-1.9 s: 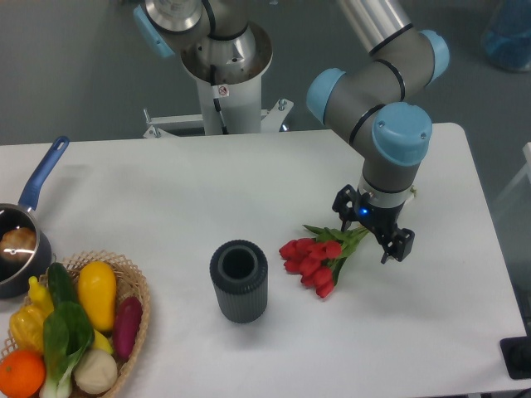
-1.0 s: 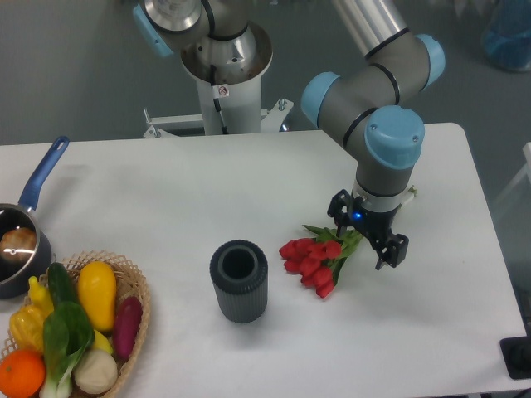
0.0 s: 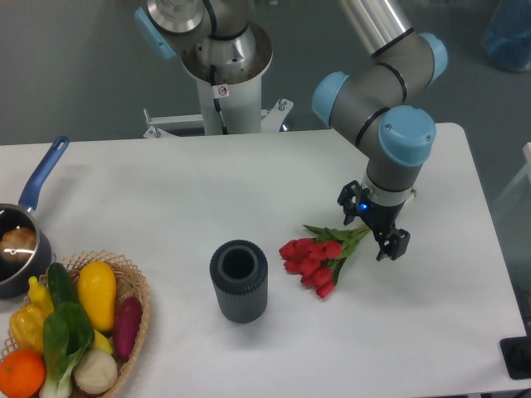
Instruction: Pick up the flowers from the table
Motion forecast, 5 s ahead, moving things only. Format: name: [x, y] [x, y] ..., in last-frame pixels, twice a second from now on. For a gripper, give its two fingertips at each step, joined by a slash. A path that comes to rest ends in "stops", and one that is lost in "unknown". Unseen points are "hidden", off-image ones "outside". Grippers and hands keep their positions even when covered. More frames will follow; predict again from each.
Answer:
gripper: [380, 256]/[351, 223] [378, 236]/[349, 206] [384, 232]/[353, 203] [384, 230]/[353, 201] [376, 233]/[346, 204] [378, 237]/[348, 208] [376, 238]/[349, 208] [375, 239]/[349, 208] [375, 237]/[351, 209] [373, 234]/[354, 213] [368, 231]/[357, 218]

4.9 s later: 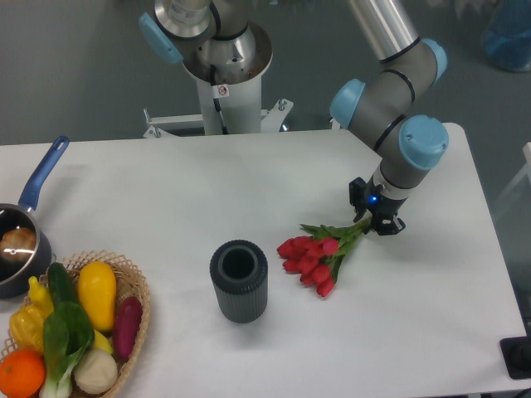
red tulip bouquet: [329, 247] [328, 247] [336, 247] [344, 247] [351, 247] [346, 244] [344, 230] [346, 211] [348, 194] stops
gripper: [368, 231]/[357, 218] [366, 230]/[358, 221] [367, 229]/[360, 222] [382, 226]/[374, 219] [397, 222]/[389, 215] [388, 229]/[378, 222] [369, 225]/[357, 219] [355, 221]/[342, 214] [360, 216]/[347, 209] stops

